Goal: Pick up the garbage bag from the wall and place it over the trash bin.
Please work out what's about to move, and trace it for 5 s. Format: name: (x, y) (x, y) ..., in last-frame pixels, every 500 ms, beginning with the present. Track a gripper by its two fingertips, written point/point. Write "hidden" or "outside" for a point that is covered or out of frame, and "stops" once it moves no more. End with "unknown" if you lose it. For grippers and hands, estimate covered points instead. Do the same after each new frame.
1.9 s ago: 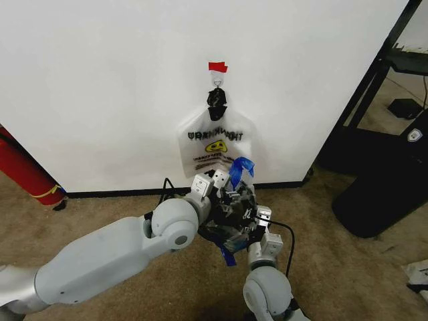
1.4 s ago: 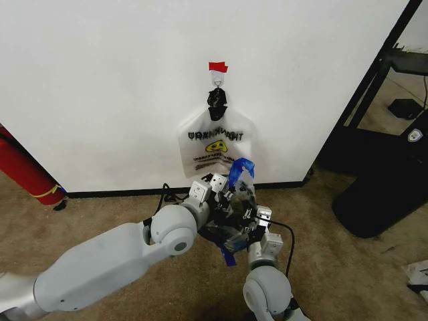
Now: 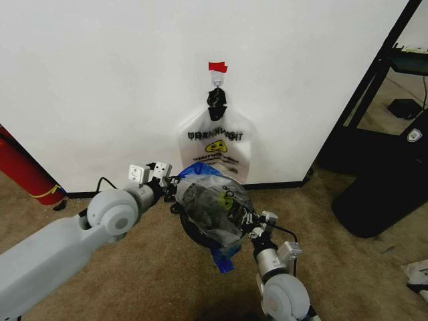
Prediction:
clear plastic garbage bag with blue tape: (216, 208) (215, 208) (215, 207) (218, 204) (227, 196) (235, 189) (234, 190) (234, 189) (235, 189) (240, 189) (240, 190)
black and red trash bin: (216, 213) (216, 210) (216, 208) (219, 205) (225, 197) (231, 190) (231, 191) (230, 191) (231, 190) (236, 190) (237, 191)
robot's left gripper: (180, 176)/(180, 176) (178, 192)/(178, 192) (174, 185)/(178, 186) (159, 173)/(179, 175) (185, 203)/(211, 206) (204, 217)/(227, 220) (208, 221)/(229, 224) (212, 222)/(226, 223) (220, 222)/(222, 222) (219, 222)/(220, 222) (223, 224)/(238, 227)
robot's right gripper: (245, 203)/(244, 203) (242, 200)/(242, 200) (244, 202)/(244, 201) (249, 201)/(249, 201) (264, 199)/(264, 199) (261, 195)/(261, 195) (261, 196)/(261, 196) (260, 196)/(260, 196) (261, 196)/(260, 196) (268, 195)/(268, 195) (266, 196)/(265, 195)

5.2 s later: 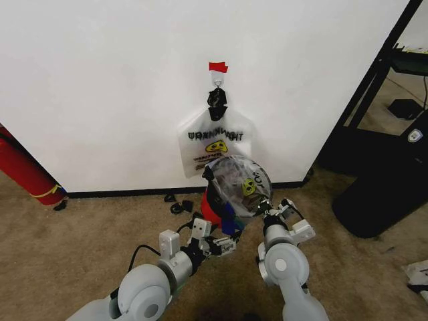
robot's left gripper: (218, 225)/(238, 231) (217, 224)/(239, 229) (221, 221)/(231, 223) (225, 221)/(225, 221) (211, 218)/(211, 218) (212, 226)/(212, 226) (203, 223)/(208, 223) (196, 204)/(210, 198) (202, 189)/(215, 177) (207, 179)/(213, 174) (211, 180)/(211, 180)

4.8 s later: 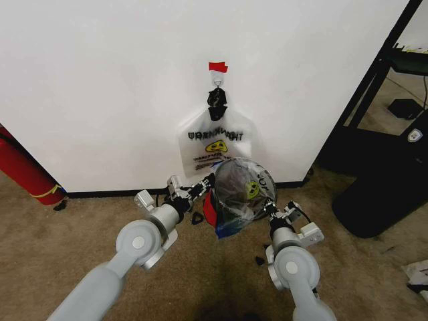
robot's left gripper: (209, 178)/(210, 177) (209, 178)/(209, 178) (201, 183)/(201, 183) (191, 183)/(192, 183) (187, 189)/(197, 184) (173, 182)/(191, 176) (213, 186)/(220, 186) (235, 196)/(236, 196) (246, 190)/(246, 190) (240, 190)/(241, 190) (242, 191)/(242, 191)
robot's right gripper: (269, 198)/(268, 198) (269, 198)/(269, 198) (267, 197)/(267, 197) (268, 199)/(267, 198) (269, 198)/(269, 198) (274, 196)/(274, 196) (271, 194)/(271, 194) (274, 191)/(274, 191) stops

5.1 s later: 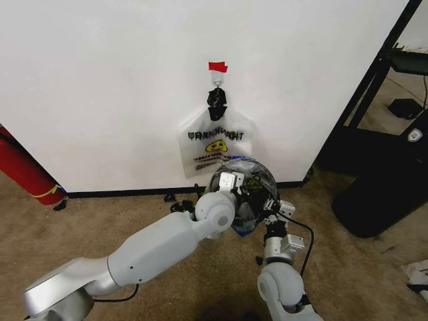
clear plastic garbage bag with blue tape: (239, 193) (237, 195) (231, 197) (229, 196) (227, 198) (227, 200) (230, 199) (234, 197) stops
black and red trash bin: (241, 193) (239, 195) (233, 197) (231, 196) (228, 198) (229, 200) (232, 199) (236, 197) stops
robot's left gripper: (244, 188)/(244, 188) (237, 188)/(237, 188) (246, 195)/(246, 195) (243, 201)/(243, 201) (241, 203)/(241, 203) (242, 202)/(242, 202) (239, 191)/(239, 191) (239, 195)/(239, 195) (244, 188)/(244, 188) (243, 182)/(243, 182) (241, 186)/(241, 186)
robot's right gripper: (272, 189)/(272, 189) (270, 190)/(270, 190) (264, 190)/(264, 190) (262, 189)/(261, 189) (259, 190)/(259, 189) (257, 190)/(256, 190) (263, 191)/(263, 191) (260, 191)/(259, 191) (270, 193)/(270, 193) stops

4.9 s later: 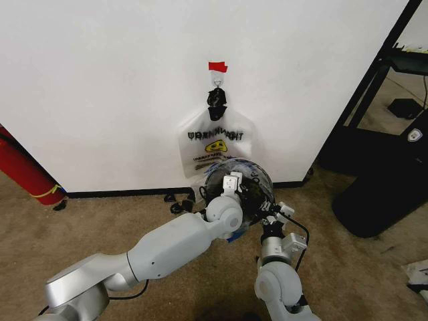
clear plastic garbage bag with blue tape: (235, 195) (230, 197) (225, 198) (223, 200) (222, 201) (228, 201) (234, 201) stops
black and red trash bin: (238, 195) (234, 196) (230, 197) (228, 198) (227, 200) (233, 200) (239, 200) (240, 202) (239, 203) stops
robot's left gripper: (241, 184)/(241, 184) (248, 189)/(248, 189) (245, 192)/(246, 192) (241, 195)/(241, 195) (244, 201)/(245, 202) (244, 202)/(245, 203) (241, 192)/(241, 192) (210, 168)/(215, 166) (191, 181)/(204, 173) (197, 183)/(203, 179) (201, 182)/(201, 182)
robot's right gripper: (268, 193)/(267, 192) (264, 194)/(263, 193) (259, 194)/(259, 194) (254, 196)/(253, 196) (257, 196)/(257, 196) (260, 197)/(260, 197) (268, 203)/(267, 202) (267, 204)/(267, 204) stops

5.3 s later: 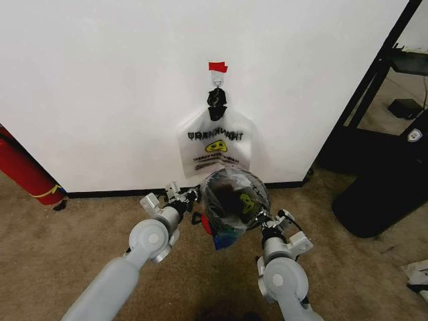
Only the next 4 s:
clear plastic garbage bag with blue tape: (233, 204) (232, 208) (230, 214) (226, 219) (220, 222) (218, 227) stops
black and red trash bin: (235, 203) (234, 207) (233, 212) (230, 216) (223, 221) (221, 225) stops
robot's left gripper: (199, 185)/(199, 185) (197, 186)/(203, 183) (179, 177)/(196, 171) (125, 183)/(154, 182) (98, 203)/(129, 200) (108, 202)/(138, 198) (112, 202)/(142, 198) (114, 203)/(144, 200) (120, 201)/(151, 200)
robot's right gripper: (262, 205)/(262, 205) (262, 207)/(262, 206) (261, 210)/(261, 210) (256, 214)/(256, 214) (249, 216)/(249, 216) (251, 219)/(243, 213) (259, 220)/(241, 209) (272, 207)/(250, 199) (324, 209)/(288, 207)

